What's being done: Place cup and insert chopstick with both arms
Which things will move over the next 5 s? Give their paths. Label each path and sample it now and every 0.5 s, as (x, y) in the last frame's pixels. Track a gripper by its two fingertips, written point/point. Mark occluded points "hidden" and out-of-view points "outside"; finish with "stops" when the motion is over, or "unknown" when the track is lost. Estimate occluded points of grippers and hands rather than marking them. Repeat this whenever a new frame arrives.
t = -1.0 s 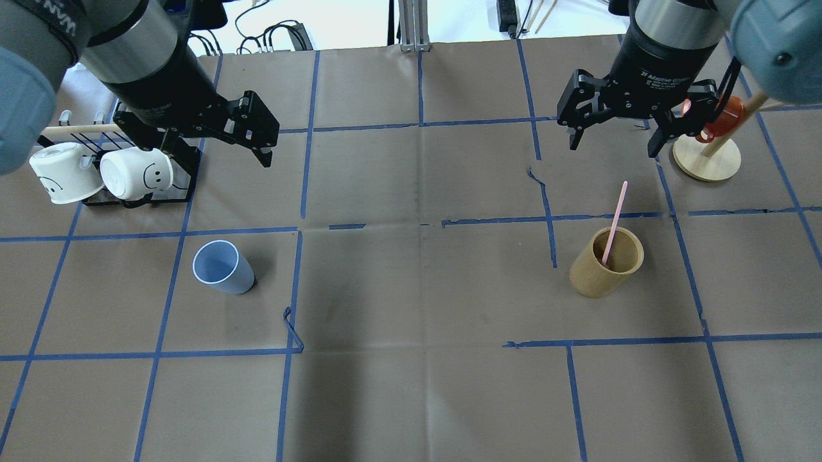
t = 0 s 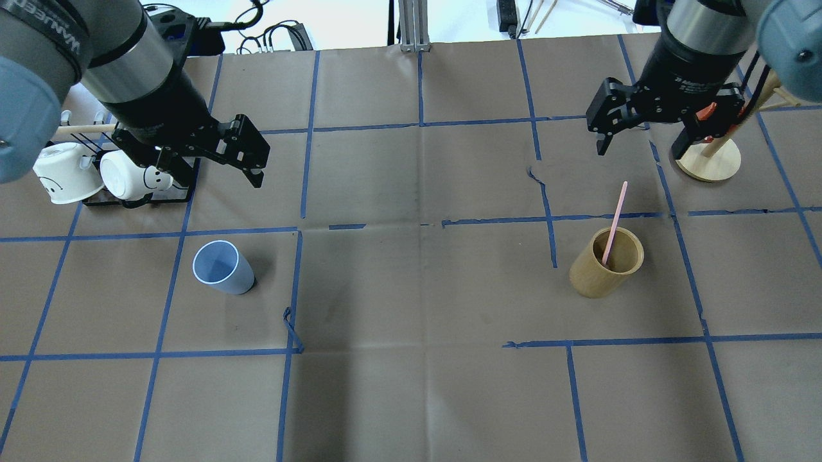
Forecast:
light blue cup: (224, 267) (224, 267) (224, 267) (224, 267) (239, 259) (301, 230) (392, 214) (411, 216) (420, 217) stops
pink chopstick: (613, 232) (613, 232) (613, 232) (613, 232) (613, 232) (613, 232) (618, 220) (638, 178) (640, 157) (598, 157) (506, 155)
robot's left gripper: (191, 181)/(257, 181) (192, 231)/(247, 232) (219, 257)/(267, 257) (239, 265)/(261, 265) (248, 255)/(251, 255) (328, 221)/(331, 220) (417, 204)/(420, 203) (427, 212)/(436, 211) (397, 188)/(442, 183) (308, 165)/(370, 165) (245, 160)/(312, 163)
robot's right gripper: (602, 150)/(671, 155) (632, 155)/(697, 163) (597, 171)/(654, 176) (593, 189)/(650, 192) (607, 201)/(638, 202) (619, 198)/(623, 198) (626, 174)/(630, 175) (657, 111)/(662, 111) (660, 91)/(665, 91) (615, 95)/(620, 95) (514, 101)/(518, 102)

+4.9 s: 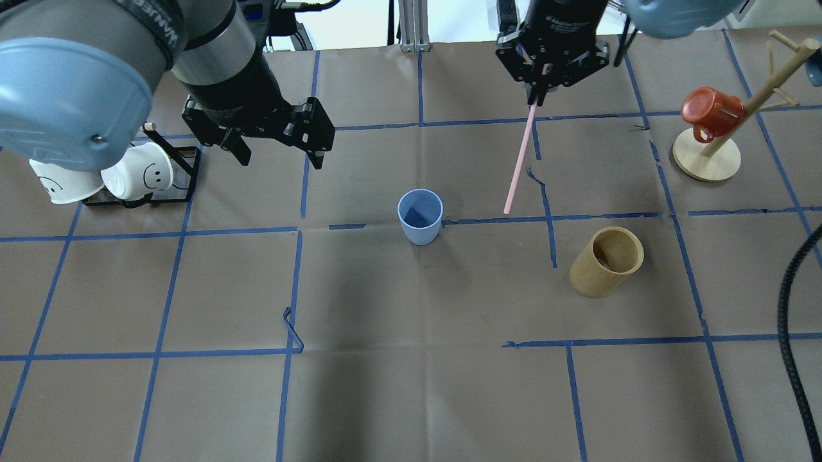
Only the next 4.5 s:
pink chopstick: (521, 155) (433, 157) (417, 162) (423, 173) (423, 180) stops
robot's left gripper: (252, 160)/(318, 163) (230, 160)/(297, 162) stops
robot's right gripper: (533, 100)/(538, 100) (440, 106)/(444, 107) (425, 112)/(429, 112) (429, 124)/(432, 125) (426, 137)/(430, 137) (414, 138)/(439, 142) (446, 94)/(505, 102) (515, 112)/(581, 115) (566, 147)/(634, 153) (570, 134)/(639, 140)

